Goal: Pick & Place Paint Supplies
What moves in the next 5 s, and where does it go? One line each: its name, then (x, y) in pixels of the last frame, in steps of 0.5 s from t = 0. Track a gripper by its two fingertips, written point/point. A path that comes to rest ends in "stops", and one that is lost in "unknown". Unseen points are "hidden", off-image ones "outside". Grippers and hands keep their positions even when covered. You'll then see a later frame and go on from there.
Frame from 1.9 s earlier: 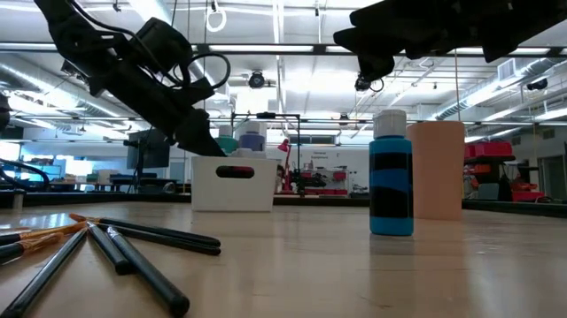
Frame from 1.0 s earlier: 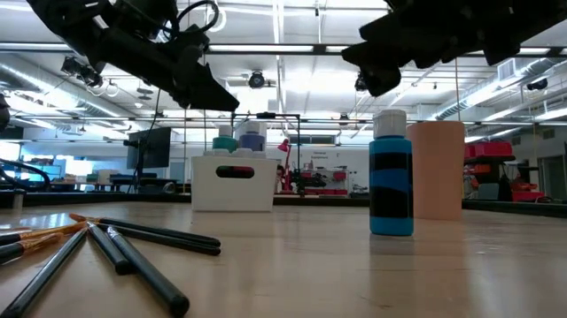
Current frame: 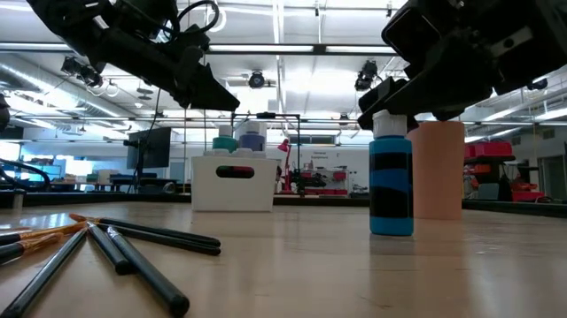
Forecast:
blue paint bottle with white cap: (391, 174) (374, 158) (309, 137) (259, 128) (263, 165) (265, 177) stops
robot's left gripper: (235, 108)/(238, 104) (235, 108)/(238, 105) (235, 108)/(238, 105) (235, 108)/(238, 105) (235, 108)/(238, 105) (235, 108)/(238, 105) (235, 108)/(238, 105) (236, 107)/(238, 103) (238, 104)/(239, 98) (208, 63)/(186, 42) (138, 145)/(105, 135)
robot's right gripper: (388, 108)/(362, 123) (369, 96)/(353, 105) (279, 9)/(281, 16) (249, 99)/(256, 101) (255, 134)/(262, 135) (254, 150)/(261, 151) (249, 137)/(261, 138) (243, 79)/(251, 87) (249, 44)/(252, 59) (256, 25)/(253, 48) (256, 24)/(253, 47)

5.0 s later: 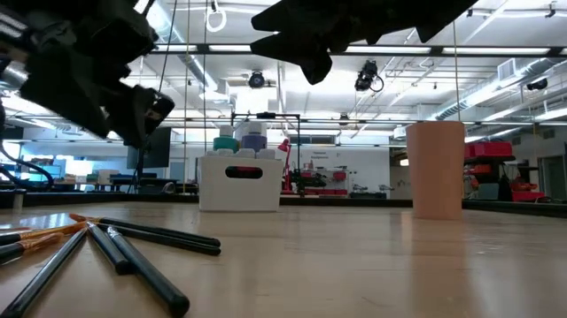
black paintbrush with flat orange bristles: (144, 230) (144, 230) (202, 182) (264, 131) (294, 110) (302, 96) (300, 106) (298, 117) (328, 88) (382, 69) (397, 93)
robot's left gripper: (140, 143)/(107, 133) (101, 215)/(61, 216) (112, 214)/(110, 215) (211, 130)/(210, 131) (245, 78)/(245, 79) (256, 52)/(255, 53) (259, 54)/(257, 57) (259, 51)/(256, 60) (255, 24)/(255, 32) (247, 35)/(246, 35) (248, 34)/(246, 32)
robot's right gripper: (256, 24)/(253, 47) (255, 23)/(253, 46) (254, 26)/(252, 47) (250, 39)/(254, 57) (254, 64)/(260, 85) (258, 56)/(260, 81) (259, 67)/(259, 69) (262, 78)/(262, 79) (300, 45)/(300, 46) (363, 28)/(363, 28) (366, 68)/(366, 68)

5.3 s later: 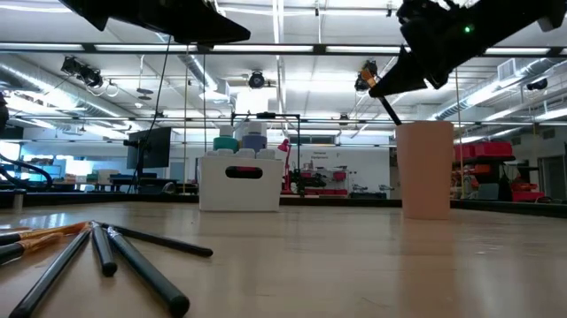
black paintbrush with flat orange bristles: (401, 125) (416, 154) stops
black paintbrush with pointed tip: (150, 238) (150, 238) (150, 238) (150, 238) (150, 238) (157, 235) (187, 226) (229, 193) (263, 129) (288, 59) (295, 69)
robot's left gripper: (249, 35)/(246, 34) (249, 36)/(246, 34) (240, 36)/(236, 32) (202, 63)/(184, 51) (121, 177)/(92, 173) (116, 227)/(86, 229) (140, 218)/(138, 218) (165, 202)/(164, 203) (212, 116)/(212, 116) (249, 47)/(249, 47) (259, 33)/(259, 34)
robot's right gripper: (371, 94)/(371, 94) (370, 95)/(372, 95) (344, 8)/(348, 15) (335, 22)/(339, 29) (334, 16)/(337, 25) (334, 19)/(337, 27) (334, 19)/(337, 27) (334, 18)/(337, 27) (336, 4)/(335, 24) (333, 13)/(330, 36) (299, 9)/(297, 35)

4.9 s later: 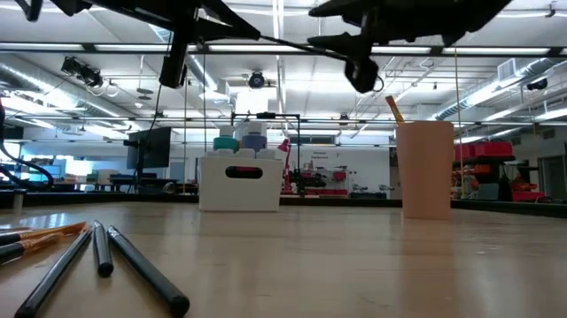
blue paint bottle with white cap: (265, 179) (265, 179) (265, 179) (265, 179) (265, 179) (265, 179) (265, 179) (259, 178) (252, 177) stops
white bin of paint bottles: (240, 184) (240, 184) (240, 184) (240, 184) (240, 184) (240, 184) (240, 184) (234, 183) (225, 183) (221, 183) (221, 183)
black paintbrush with pointed tip: (299, 47) (275, 158) (260, 197) (248, 217) (246, 217) (248, 217) (235, 217) (218, 217) (201, 217) (192, 217) (196, 206)
robot's left gripper: (258, 34)/(258, 34) (260, 33)/(260, 33) (248, 71)/(247, 73) (230, 176)/(218, 184) (258, 198)/(235, 213) (236, 218)/(224, 222) (205, 222)/(205, 222) (180, 207)/(172, 208) (145, 175)/(131, 174) (128, 217)/(113, 218) (127, 217)/(126, 218)
robot's right gripper: (310, 14)/(308, 39) (272, 20)/(272, 47) (281, 60)/(283, 82) (279, 73)/(283, 92) stops

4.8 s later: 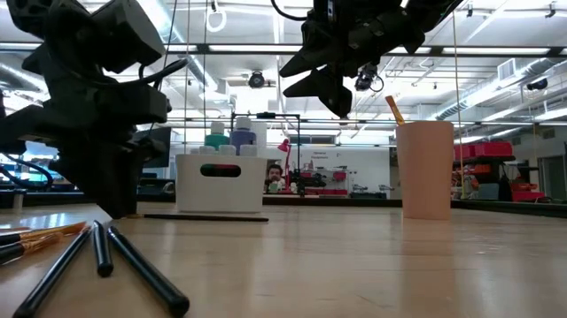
black paintbrush with pointed tip: (192, 217) (201, 188) (243, 128) (255, 112) (267, 97) (279, 81) (292, 84) (331, 51) (375, 57) (392, 92) (406, 128)
robot's left gripper: (125, 222)/(115, 224) (144, 187)/(144, 188) (195, 136)/(195, 136) (232, 83)/(232, 83) (239, 74)/(239, 74) (239, 76)/(239, 76) (242, 63)/(239, 76) (224, 40)/(222, 42) (210, 29)/(202, 23) (212, 33)/(205, 27) (212, 33)/(205, 27)
robot's right gripper: (282, 76)/(285, 93) (278, 75)/(281, 93) (266, 87)/(270, 109) (265, 68)/(267, 92) (262, 64)/(263, 85) (263, 76)/(263, 81) (267, 84)/(267, 85) (319, 33)/(319, 34) (367, 53)/(367, 53) (387, 90)/(387, 90) (391, 101)/(391, 102)

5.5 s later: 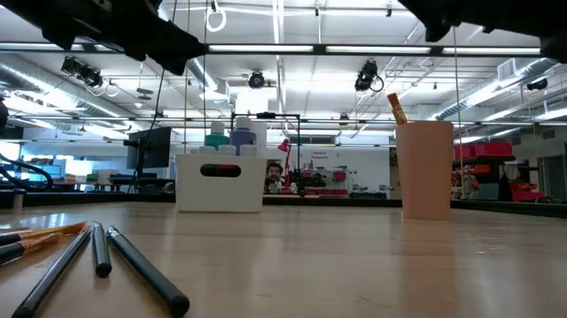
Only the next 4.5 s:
short black paintbrush: (100, 249) (100, 249) (100, 249) (108, 247) (178, 222) (225, 169) (245, 128) (251, 141) (257, 132) (263, 109)
slim black paintbrush: (54, 272) (54, 272) (54, 272) (48, 258) (71, 238) (110, 217) (169, 185) (184, 183) (194, 177) (208, 167)
black paintbrush with silver ferrule: (147, 271) (147, 271) (147, 271) (164, 268) (238, 258) (266, 254) stops
robot's left gripper: (204, 49)/(196, 42) (185, 109)/(164, 97) (139, 208)/(97, 207) (133, 224)/(99, 228) (149, 223)/(148, 223) (186, 162)/(186, 162) (201, 127)/(201, 127) (208, 126)/(208, 127) (217, 116)/(216, 116) (224, 104)/(224, 104)
robot's right gripper: outside outside/(381, 6) outside/(382, 4) outside/(382, 4) outside/(382, 4) outside/(382, 2) outside (255, 40)/(262, 60) (244, 104)/(253, 122) (241, 95)/(249, 115)

